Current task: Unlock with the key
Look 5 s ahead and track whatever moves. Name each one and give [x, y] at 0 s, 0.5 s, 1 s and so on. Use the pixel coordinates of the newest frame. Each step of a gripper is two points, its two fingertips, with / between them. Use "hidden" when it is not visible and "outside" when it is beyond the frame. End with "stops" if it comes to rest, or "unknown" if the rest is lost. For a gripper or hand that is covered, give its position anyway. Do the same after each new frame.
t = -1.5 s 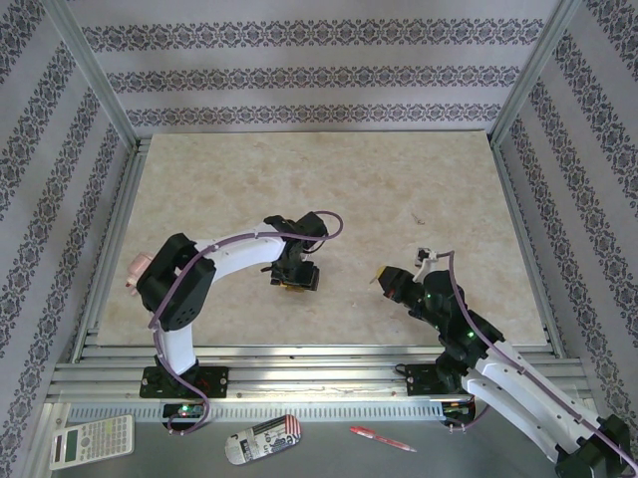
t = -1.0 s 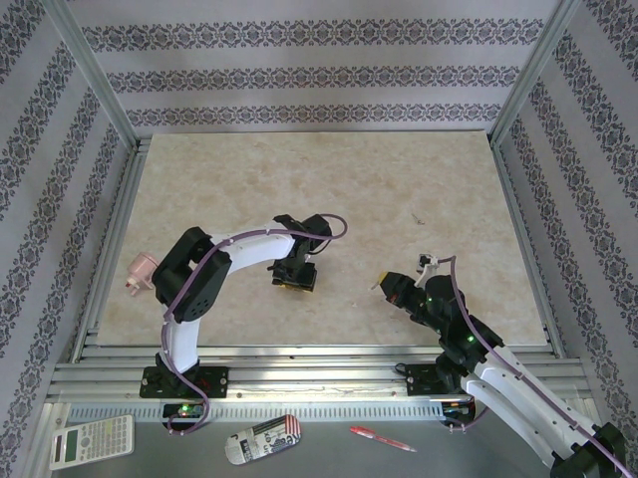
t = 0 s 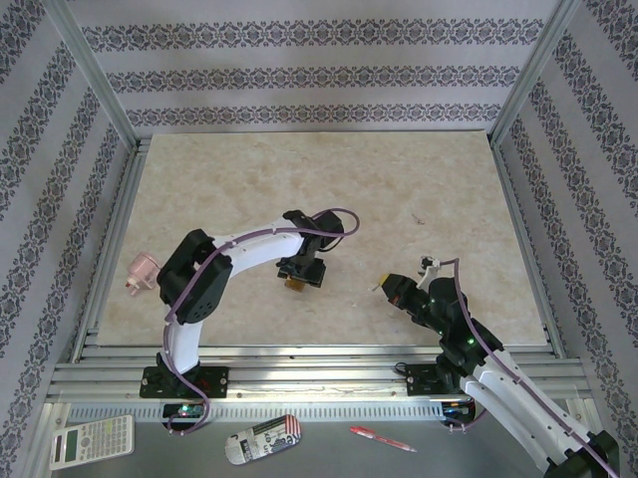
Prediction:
brass padlock: [295, 281] [292, 279] [289, 278] [289, 276] [299, 269] [308, 263] stops
large silver key: [378, 286] [379, 286] [380, 287] [380, 284] [373, 272] [367, 259] [365, 251] [359, 232] [359, 223] [358, 223] [350, 228]
robot's left gripper: [291, 278]/[311, 284] [288, 280]/[305, 286] [290, 280]/[299, 284] [286, 279]/[290, 279] [312, 249]/[315, 247] [309, 263]/[311, 261] [282, 270]/[296, 254] [337, 232]/[345, 222] [352, 223]/[355, 218] [355, 225]/[356, 220] [357, 224]/[357, 224]
robot's right gripper: [382, 278]/[382, 278] [383, 280]/[383, 280] [385, 279]/[385, 279] [383, 283]/[383, 283] [377, 264]/[377, 264] [371, 251]/[371, 251] [369, 243]/[369, 243] [365, 225]/[365, 225] [364, 216]/[364, 216] stops

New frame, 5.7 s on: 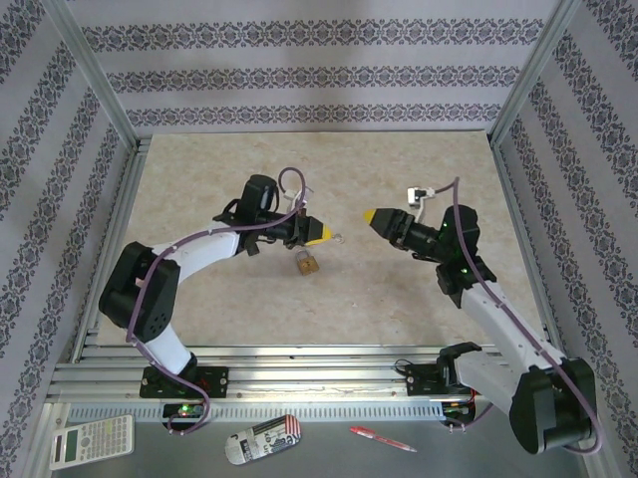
large silver key: [335, 237] [333, 244] [332, 247] [333, 248] [336, 249] [343, 257] [350, 271] [353, 280] [350, 284] [346, 287] [339, 278]
robot's left gripper: [330, 236]/[330, 236] [327, 245]/[327, 245] [329, 248]/[329, 248] [330, 246]/[330, 246] [329, 248]/[329, 248] [285, 254]/[307, 244] [287, 267]/[316, 266] [293, 269]/[321, 267] [295, 268]/[314, 267] [298, 267]/[312, 268] [320, 251]/[329, 241]
robot's right gripper: [364, 215]/[370, 221] [332, 250]/[339, 250] [332, 247]/[335, 247] [332, 252]/[334, 252] [334, 254]/[334, 254] [348, 264]/[348, 264] [354, 276]/[354, 276] [357, 287]/[357, 287] [356, 291]/[356, 291] [353, 291]/[353, 291] [338, 277]/[338, 277]

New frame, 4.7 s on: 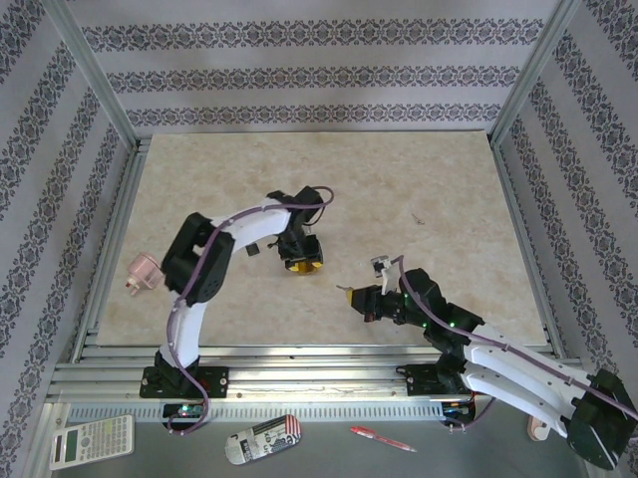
brass padlock: [304, 263] [315, 249] [322, 235] [321, 237] [321, 238] [321, 240] [322, 237] [325, 225] [323, 203] [320, 230] [317, 255]
large silver key: [344, 288] [340, 270] [343, 250] [339, 249] [336, 248] [334, 248] [333, 243] [335, 231] [334, 218] [325, 240] hidden
robot's left gripper: [301, 268]/[315, 266] [325, 244]/[331, 232] [325, 240]/[328, 227] [324, 243]/[326, 230] [324, 244]/[327, 231] [323, 248]/[327, 235] [325, 250]/[329, 238] [330, 228]/[332, 217] [328, 211]/[330, 204] [314, 248]/[325, 253] [308, 257]/[318, 267]
robot's right gripper: [347, 294]/[347, 294] [339, 267]/[339, 267] [344, 255]/[344, 255] [339, 255]/[339, 255] [338, 254]/[338, 254] [336, 254]/[336, 254] [331, 253]/[331, 253] [337, 232]/[337, 232] [343, 213]/[351, 218] [343, 204]/[359, 208] [321, 233]/[336, 235]

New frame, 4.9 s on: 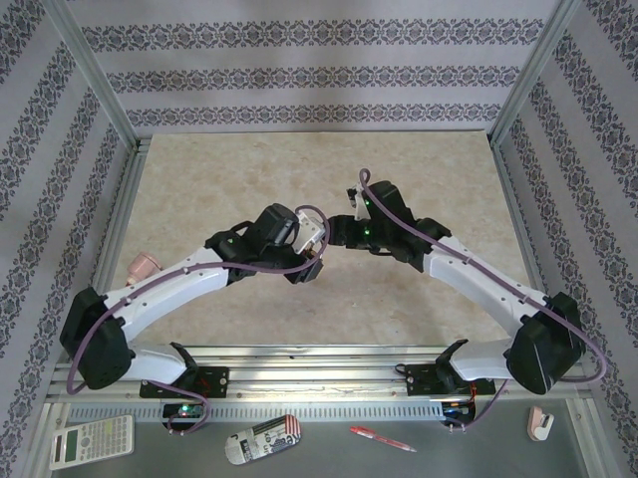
brass padlock: [317, 254] [315, 259] [315, 259] [315, 262] [316, 265] [317, 264] [315, 266] [313, 268] [309, 268] [309, 273] [314, 284]
robot's left gripper: [309, 257]/[319, 266] [308, 261]/[318, 272] [310, 262]/[319, 273] [309, 266]/[319, 276] [311, 273]/[319, 284] [315, 268]/[323, 279] [313, 271]/[321, 282] [313, 272]/[321, 283] [306, 272]/[314, 283] [300, 268]/[309, 279] [305, 285]/[312, 297]
robot's right gripper: [324, 231]/[339, 233] [318, 236]/[332, 239] [322, 246]/[335, 249] [321, 249]/[329, 251] [324, 258]/[333, 259] [325, 271]/[333, 270] [321, 272]/[329, 272] [320, 268]/[325, 269] [317, 266]/[317, 266] [317, 262]/[322, 265] [330, 239]/[338, 242]

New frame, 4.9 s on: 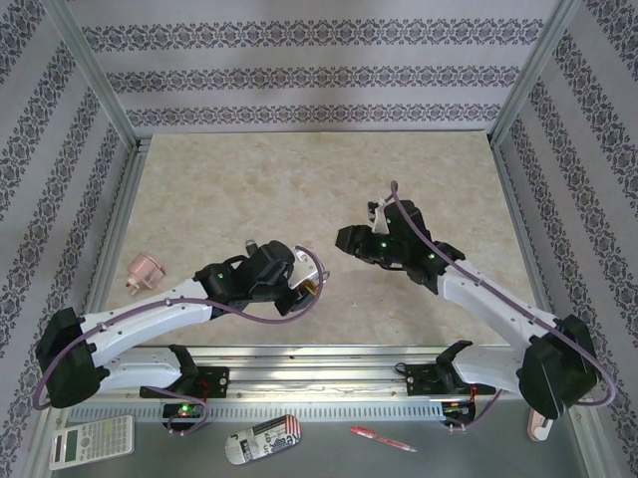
brass padlock: [314, 284] [314, 286] [313, 289] [310, 290] [297, 288] stops
robot's left gripper: [304, 281]/[311, 293] [304, 287]/[311, 299] [301, 281]/[308, 294] [295, 279]/[304, 290] [286, 287]/[296, 294] [279, 288]/[295, 292] [250, 247]/[285, 242] [239, 228]/[271, 220] [240, 223]/[272, 216] [241, 223]/[273, 217] [246, 224]/[276, 218]
robot's right gripper: [335, 240]/[344, 244] [308, 260]/[309, 260] [308, 275]/[308, 275] [333, 265]/[339, 268] [356, 262]/[368, 267] [358, 260]/[374, 266] [395, 239]/[418, 251] [424, 214]/[438, 223] [415, 213]/[425, 223] [415, 219]/[422, 226] [420, 221]/[420, 221]

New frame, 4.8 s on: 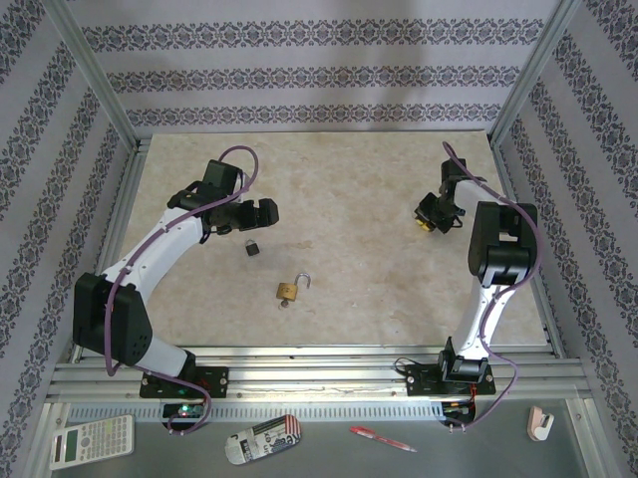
small silver key: [419, 220] [399, 222] [379, 224] [365, 226] [361, 228] [361, 228] [358, 222] [356, 220] [354, 219] [351, 223] [344, 235]
robot's left gripper: [241, 223]/[273, 217] [286, 228]/[311, 222] [342, 223]/[352, 210] [356, 224]/[363, 215] [357, 226]/[361, 221] [359, 225]/[359, 225] [356, 215]/[356, 215] [352, 214]/[352, 214] [352, 214]/[352, 214] [350, 211]/[350, 211] [287, 210]/[307, 201]
robot's right gripper: [420, 223]/[422, 225] [415, 228]/[415, 228] [391, 223]/[391, 223] [370, 231]/[370, 231] [367, 232]/[367, 232] [365, 234]/[365, 234] [365, 226]/[376, 235] [355, 218]/[361, 222] [352, 219]/[355, 221] [352, 219]/[352, 219] [351, 228]/[351, 228]

